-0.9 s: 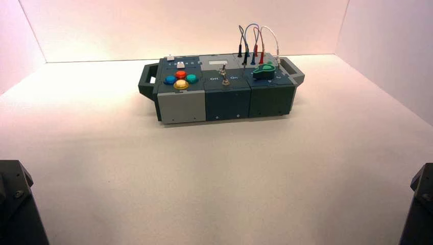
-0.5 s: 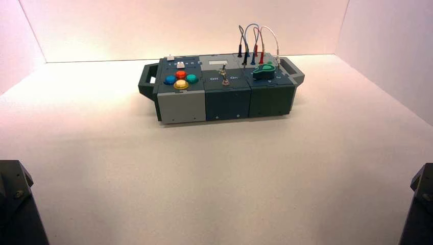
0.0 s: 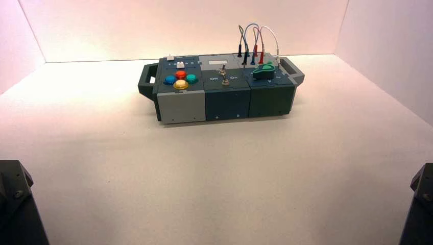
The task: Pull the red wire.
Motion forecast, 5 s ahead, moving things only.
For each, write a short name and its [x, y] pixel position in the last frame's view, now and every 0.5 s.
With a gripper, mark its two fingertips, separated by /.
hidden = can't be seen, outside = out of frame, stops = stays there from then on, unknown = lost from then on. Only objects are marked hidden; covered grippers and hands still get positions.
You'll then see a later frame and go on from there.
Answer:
robot's right gripper: outside outside outside outside outside [276, 16]/[300, 17] [265, 27]/[289, 26] [259, 42]/[283, 41] [255, 49]/[277, 46] [253, 52]/[274, 49] [254, 56]/[274, 51]

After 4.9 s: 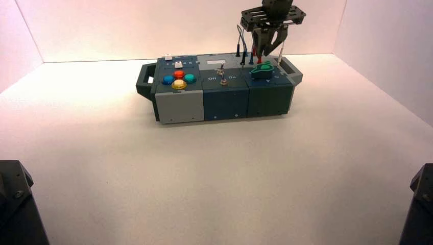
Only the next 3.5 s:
robot's right gripper: [254, 55]/[274, 51] [255, 59]/[269, 56] [260, 58]/[266, 56] [262, 53]/[268, 51] [265, 49]/[270, 47] [253, 44]/[276, 41] [263, 33]/[288, 30] [284, 21]/[311, 17]

